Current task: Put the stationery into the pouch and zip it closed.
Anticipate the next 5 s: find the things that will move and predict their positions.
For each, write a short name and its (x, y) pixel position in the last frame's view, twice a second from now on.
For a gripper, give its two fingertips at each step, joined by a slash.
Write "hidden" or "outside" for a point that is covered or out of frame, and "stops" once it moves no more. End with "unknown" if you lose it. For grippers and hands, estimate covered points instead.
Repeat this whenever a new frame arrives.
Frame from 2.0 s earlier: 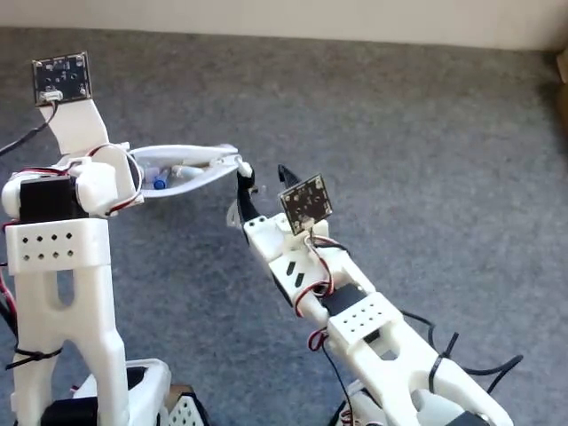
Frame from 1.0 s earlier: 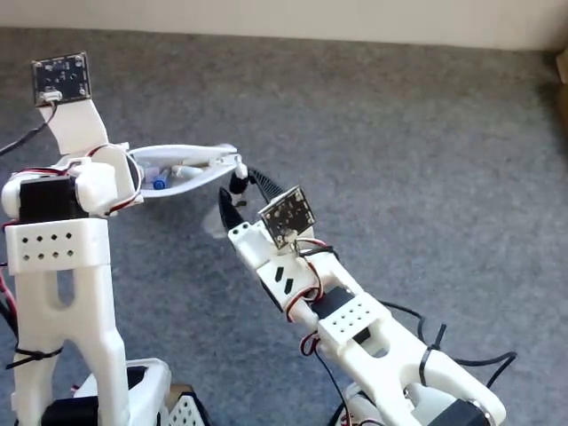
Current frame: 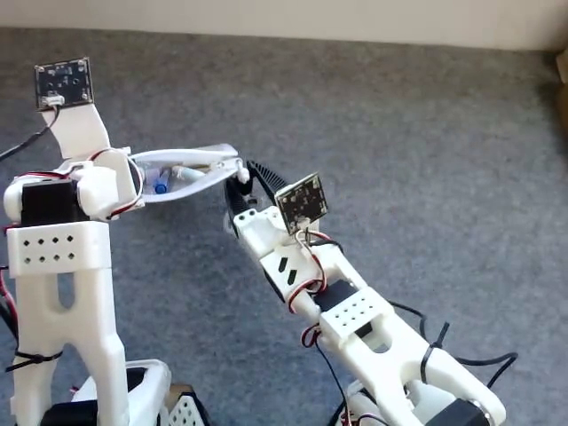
clear zippered stationery pouch: (182, 172) (182, 172) (182, 173) (182, 173) (183, 172) (188, 176) (192, 177) (230, 171) (267, 165) (300, 163) (315, 180)
left gripper: (117, 178)/(124, 179) (117, 178)/(124, 179) (117, 178)/(124, 179) (117, 177)/(124, 179) (118, 176)/(125, 178) (127, 175)/(135, 177) (139, 173)/(146, 175) (188, 167)/(195, 170) (236, 161)/(243, 165) (271, 153)/(282, 159) (250, 135)/(283, 146)
right gripper: (228, 178)/(248, 162) (228, 178)/(248, 162) (231, 183)/(248, 171) (231, 183)/(248, 173) (235, 188)/(251, 178) (243, 215)/(259, 201) (244, 257)/(256, 246) (244, 259)/(256, 248) (243, 260)/(255, 250) (244, 263)/(256, 252) (250, 267)/(261, 256)

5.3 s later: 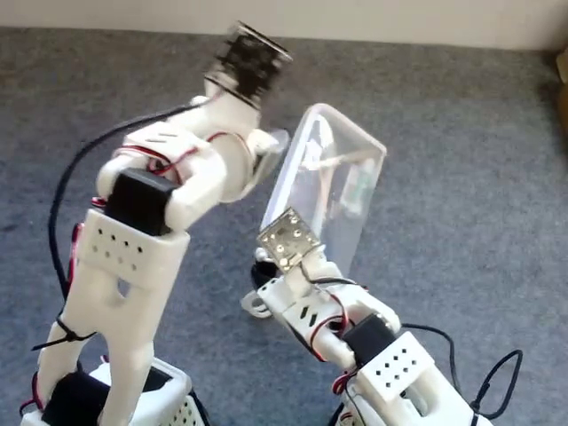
clear zippered stationery pouch: (324, 191) (336, 202) (344, 234) (354, 219) (359, 233) (360, 244) (352, 248) (350, 248) (348, 245) (346, 242) (345, 236)
left gripper: (238, 124)/(284, 138) (197, 135)/(243, 153) (191, 156)/(239, 171) (222, 155)/(266, 194) (270, 175)/(288, 226) (309, 200)/(307, 260) (313, 240)/(311, 297) (325, 233)/(320, 296) (322, 225)/(322, 287) (322, 223)/(324, 282) (335, 240)/(327, 296)
right gripper: (253, 269)/(264, 258) (287, 287)/(297, 276) (316, 323)/(327, 311) (351, 313)/(362, 300) (355, 308)/(369, 292) (358, 304)/(374, 286) (361, 307)/(377, 288) (358, 308)/(374, 288) (356, 306)/(372, 286) stops

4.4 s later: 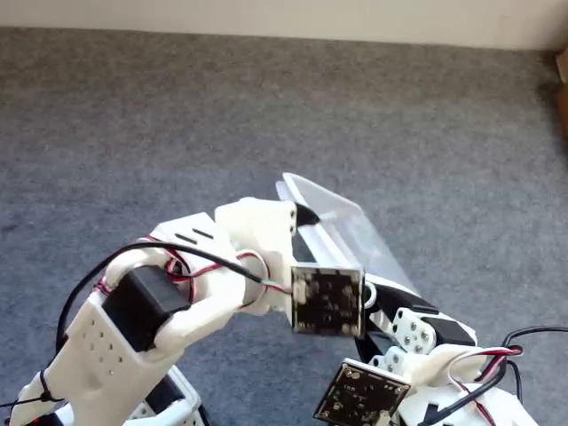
clear zippered stationery pouch: (346, 243) (345, 237) (344, 235) (342, 240) (340, 240) (348, 230) (357, 221) (319, 217) (307, 225) (301, 227) (300, 228)
left gripper: (319, 219)/(324, 280) (332, 236)/(327, 293) (339, 244)/(328, 298) (337, 237)/(327, 288) (342, 247)/(336, 262) (325, 235)/(324, 247) (309, 224)/(311, 232) (265, 240)/(268, 247) (253, 251)/(257, 258) (248, 255)/(253, 262) (248, 256)/(252, 263)
right gripper: (354, 304)/(370, 285) (352, 304)/(368, 285) (351, 304)/(367, 286) (351, 304)/(367, 287) (346, 307)/(361, 288) (343, 294)/(362, 276) (340, 280)/(362, 264) (325, 256)/(346, 242) (334, 241)/(355, 234) (363, 219)/(374, 217) (344, 236)/(356, 227)

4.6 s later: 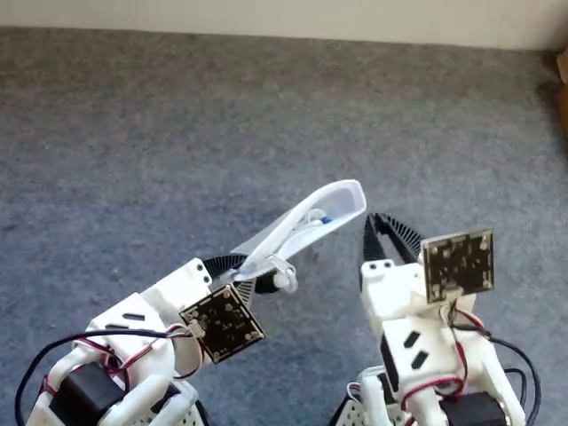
right gripper: (369, 215)/(377, 214) (337, 242)/(350, 230) (305, 269)/(323, 247) (273, 296)/(296, 264) (275, 278)/(288, 265) (304, 257)/(317, 247) (330, 238)/(343, 230) (349, 226)/(362, 218) (370, 221)/(384, 214) (392, 215)/(406, 210) (387, 229)/(410, 217)

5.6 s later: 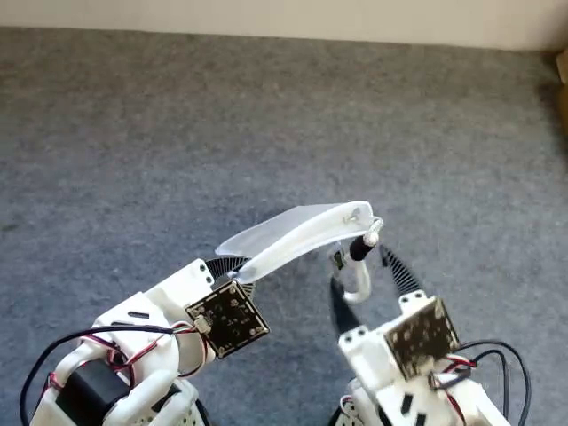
clear zippered stationery pouch: (296, 235) (297, 223) (297, 211) (295, 218) (290, 256) (284, 293) stops
left gripper: (249, 258)/(254, 265) (229, 239)/(246, 251) (208, 220)/(237, 236) (192, 206)/(228, 222) (181, 198)/(217, 210) (169, 191)/(206, 197) (170, 193)/(184, 196) (169, 188)/(173, 189) (146, 207)/(152, 209) (146, 214)/(152, 216) (146, 222)/(152, 223)
right gripper: (333, 278)/(382, 246) (327, 273)/(375, 241) (321, 268)/(368, 237) (320, 267)/(366, 236) (324, 272)/(372, 241) (329, 278)/(377, 246) (357, 241)/(406, 224) (371, 213)/(377, 213) (369, 222)/(375, 222) (374, 233)/(380, 233) (380, 244)/(386, 244)

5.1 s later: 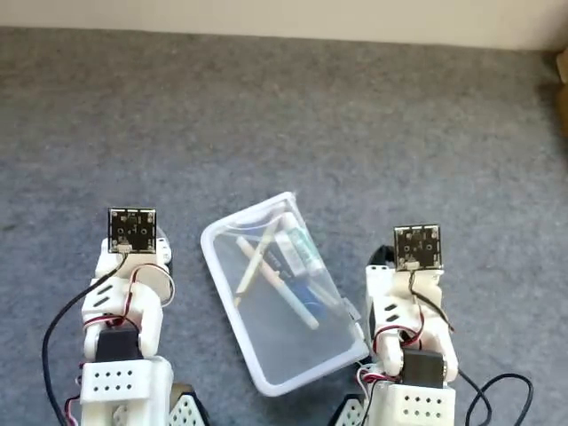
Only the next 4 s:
left gripper: (146, 224)/(152, 225) (150, 225)/(156, 227) (154, 227)/(161, 229) (156, 230)/(162, 232) (156, 230)/(162, 232) (157, 235)/(163, 237) (160, 263)/(166, 265) stops
right gripper: (381, 247)/(387, 247) (379, 250)/(386, 250) (378, 254)/(384, 254) (378, 254)/(384, 254) (370, 296)/(376, 296) stops

